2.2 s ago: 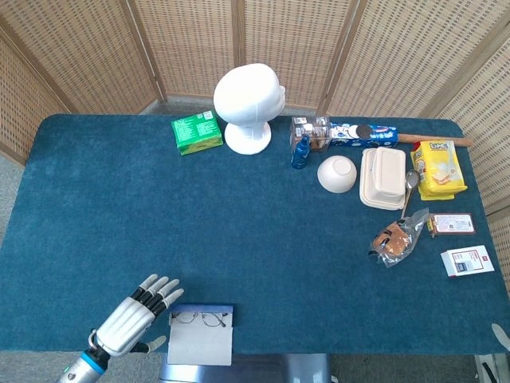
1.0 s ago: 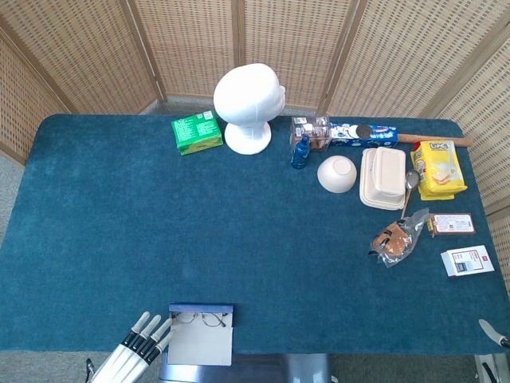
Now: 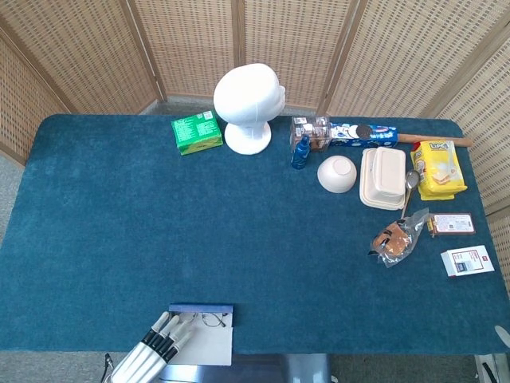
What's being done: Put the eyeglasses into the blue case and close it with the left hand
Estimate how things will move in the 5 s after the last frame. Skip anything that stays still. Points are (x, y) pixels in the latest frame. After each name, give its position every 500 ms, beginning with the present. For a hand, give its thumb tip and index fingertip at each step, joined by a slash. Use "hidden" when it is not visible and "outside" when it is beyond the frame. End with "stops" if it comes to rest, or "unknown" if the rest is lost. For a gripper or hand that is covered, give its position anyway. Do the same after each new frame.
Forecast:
blue glasses case: (201, 333) (201, 333) (202, 331) (203, 329) (203, 327) (204, 324) (204, 322) (202, 319) (202, 315) (203, 310) (204, 304)
thin-framed eyeglasses: (199, 318) (199, 318) (201, 316) (202, 315) (203, 314) (203, 313) (204, 311) (203, 310) (202, 309) (203, 308) (204, 304)
left robot hand: (177, 364)/(190, 334) (184, 360)/(201, 333) (187, 357)/(203, 331) (185, 354)/(199, 332) (181, 350)/(193, 333) (177, 345)/(188, 329) (176, 340)/(184, 323) (173, 335)/(179, 318) (173, 327)/(178, 310) (176, 316)/(179, 300) (178, 306)/(180, 292)
right robot hand: (497, 327)/(508, 283) (508, 330)/(508, 289) outside outside outside outside outside outside outside outside outside

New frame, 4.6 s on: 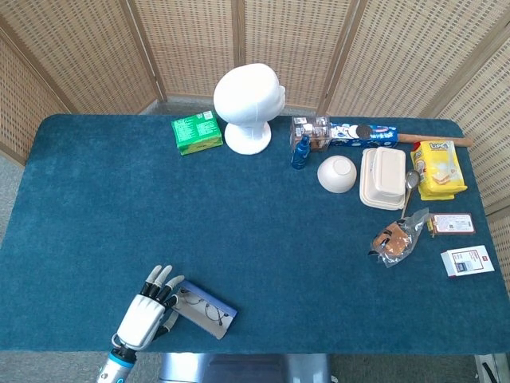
blue glasses case: (203, 309) (204, 303) (205, 299) (207, 295) (207, 289) (206, 286) stops
thin-framed eyeglasses: (203, 307) (204, 303) (205, 299) (206, 295) hidden hidden hidden hidden hidden hidden hidden
left robot hand: (176, 314)/(179, 298) (178, 304)/(180, 292) (179, 298)/(182, 289) (181, 292)/(185, 282) (182, 286)/(187, 271) (183, 280)/(183, 253) (184, 273)/(178, 234) (181, 271)/(177, 231) (171, 290)/(177, 249) (176, 296)/(192, 256) (190, 291)/(207, 257)

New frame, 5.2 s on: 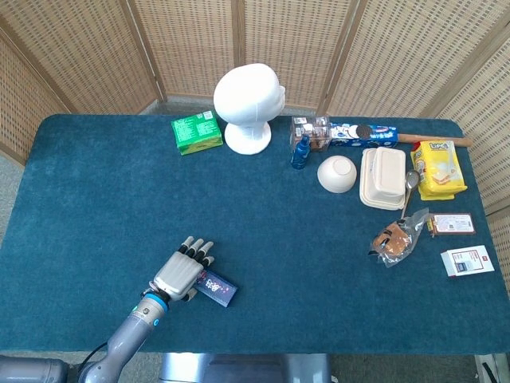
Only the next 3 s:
blue glasses case: (206, 283) (207, 283) (194, 264) (190, 250) (194, 251) stops
left robot hand: (195, 290)/(213, 259) (198, 293)/(210, 264) (186, 276)/(192, 248) (187, 263)/(188, 236) (187, 270)/(195, 225) (147, 279)/(147, 231) (61, 303)/(44, 256)
right robot hand: outside outside outside outside outside (508, 319)/(508, 273) (465, 300)/(490, 247)

